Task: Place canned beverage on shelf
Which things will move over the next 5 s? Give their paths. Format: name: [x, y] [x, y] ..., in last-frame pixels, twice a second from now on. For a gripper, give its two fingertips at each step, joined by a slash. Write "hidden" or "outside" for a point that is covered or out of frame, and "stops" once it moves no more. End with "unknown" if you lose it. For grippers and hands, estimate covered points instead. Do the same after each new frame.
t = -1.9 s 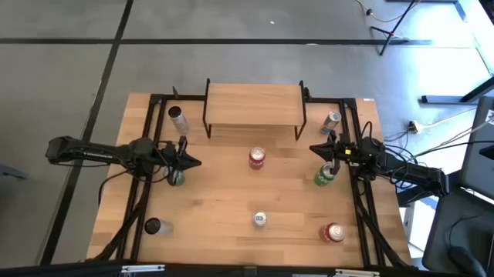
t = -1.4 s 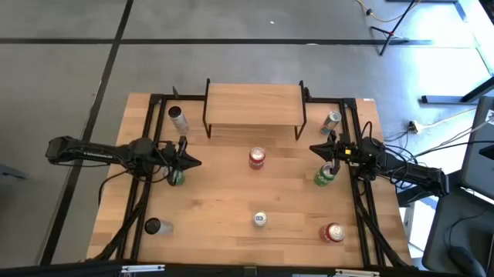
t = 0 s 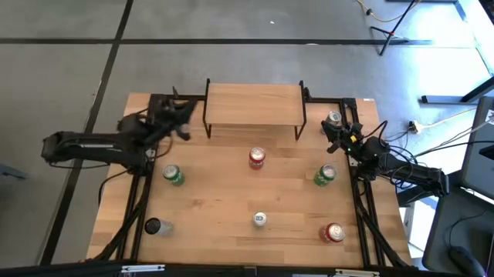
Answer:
robot's left gripper: [200, 101]/[200, 101] [231, 101]/[233, 104] [248, 112]/[255, 123] [263, 137]/[267, 151] [260, 147]/[263, 161] [259, 144]/[263, 158] [258, 152]/[261, 165] [258, 154]/[262, 167] [255, 154]/[260, 168] [257, 154]/[263, 170] [254, 151]/[258, 163]
robot's right gripper: [322, 122]/[322, 122] [317, 129]/[317, 129] [314, 135]/[314, 135] stops

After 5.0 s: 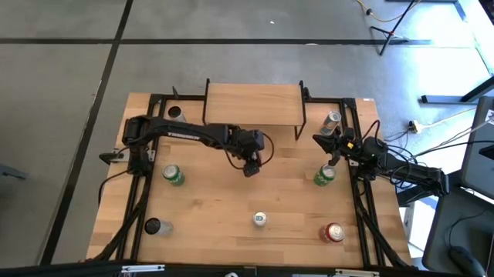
red soda can: [255, 157] [238, 120] [224, 90] [222, 88] stops
robot's left gripper: [254, 151]/[258, 163] [244, 110]/[249, 123] [220, 75]/[225, 86] [220, 75]/[225, 84] [221, 76]/[226, 86] [222, 78]/[227, 90] [217, 69]/[225, 82] [229, 101]/[233, 119] [225, 149]/[227, 169] [221, 168]/[222, 187] [222, 163]/[223, 183]
robot's right gripper: [313, 136]/[313, 136] [314, 135]/[314, 135] [314, 133]/[314, 133] [314, 134]/[314, 134] [314, 134]/[314, 134] [314, 134]/[314, 134] [315, 132]/[315, 132] [318, 130]/[318, 130] [301, 137]/[301, 136] [296, 179]/[296, 179] [321, 209]/[322, 209]

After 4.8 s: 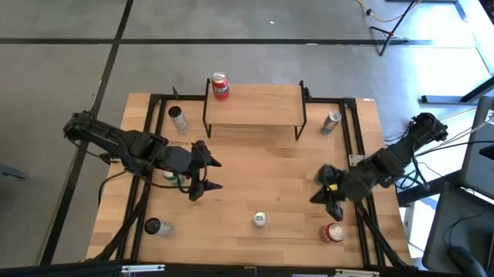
red soda can: [333, 233] [333, 233] [333, 233] [329, 230] [313, 214] [297, 199] [288, 190] stops
robot's left gripper: [222, 167]/[222, 186] [222, 162]/[224, 181] [222, 162]/[224, 181] [222, 162]/[224, 181] [222, 163]/[224, 182] [223, 165]/[225, 184] [225, 171]/[227, 190] [225, 172]/[227, 190] [242, 175]/[244, 194] [281, 173]/[282, 191] [293, 179]/[294, 196]
robot's right gripper: [311, 202]/[311, 201] [331, 217]/[332, 216] [330, 236]/[342, 224] [329, 242]/[341, 227] [331, 240]/[337, 228] [308, 218]/[311, 204] [292, 194]/[292, 181] [291, 200]/[290, 181] [302, 200]/[302, 181] [321, 209]/[324, 189] [325, 217]/[327, 198]

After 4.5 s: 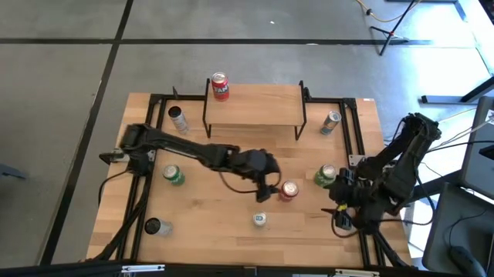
red soda can: [289, 191] [289, 191] [289, 191] [288, 187] [272, 165] [235, 127] [222, 108] [219, 106] stops
robot's left gripper: [281, 173]/[282, 191] [293, 179]/[294, 196] [292, 181]/[293, 198] [291, 181]/[294, 194] [272, 155]/[277, 169] [231, 111]/[237, 124] [220, 99]/[225, 110] [219, 98]/[224, 108] [220, 88]/[227, 102] [231, 104]/[234, 121] [234, 116]/[236, 136]
robot's right gripper: [321, 209]/[324, 189] [325, 217]/[327, 198] [324, 216]/[326, 197] [323, 217]/[326, 197] [322, 198]/[325, 179] [309, 158]/[319, 143] [309, 144]/[321, 131] [309, 143]/[322, 129] [308, 148]/[319, 134] [323, 165]/[337, 156] [320, 176]/[334, 169]

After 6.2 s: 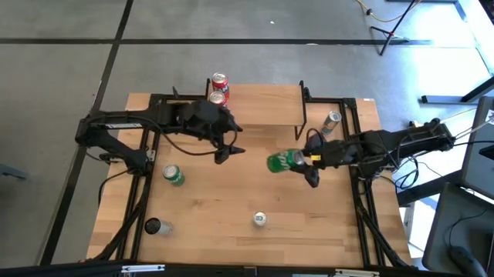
green soda can: [285, 160] [265, 152] [260, 156] [255, 183] [251, 184] [248, 185] [246, 186] [248, 183] [250, 180] [252, 174] [255, 154]
robot's left gripper: [243, 131]/[245, 150] [250, 138]/[253, 156] [253, 137]/[256, 155] [242, 148]/[245, 165] [236, 172]/[240, 187] [230, 186]/[236, 199] [230, 182]/[237, 195] [229, 187]/[236, 199] stops
robot's right gripper: [290, 166]/[294, 155] [270, 159]/[272, 146] [264, 151]/[265, 142] [272, 162]/[273, 154] [264, 181]/[262, 166] [254, 192]/[246, 179] [253, 192]/[245, 180] [252, 188]/[248, 174] [252, 187]/[249, 172] [257, 188]/[253, 170] [258, 184]/[255, 171]

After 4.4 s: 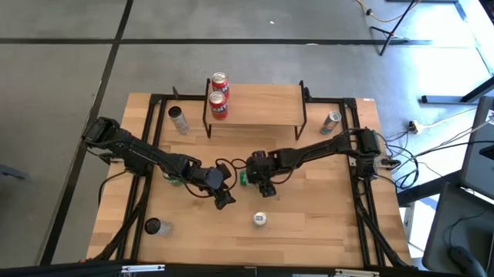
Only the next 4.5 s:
green soda can: [252, 178] [255, 158] [258, 139] [257, 123] [242, 122] [239, 126] [242, 142] [242, 145] [242, 144] [248, 122]
robot's left gripper: [229, 189]/[235, 201] [229, 188]/[236, 201] [229, 167]/[234, 180] [234, 119]/[239, 134] [238, 113]/[242, 128] [240, 116]/[243, 127] [244, 134]/[245, 146] [245, 135]/[246, 147] [245, 133]/[246, 147] [235, 136]/[236, 152]
robot's right gripper: [257, 187]/[254, 171] [258, 185]/[255, 170] [257, 169]/[257, 155] [251, 132]/[254, 119] [235, 133]/[237, 120] [233, 136]/[236, 118] [247, 132]/[250, 116] [238, 147]/[238, 132] [237, 145]/[237, 133] [243, 116]/[247, 105]

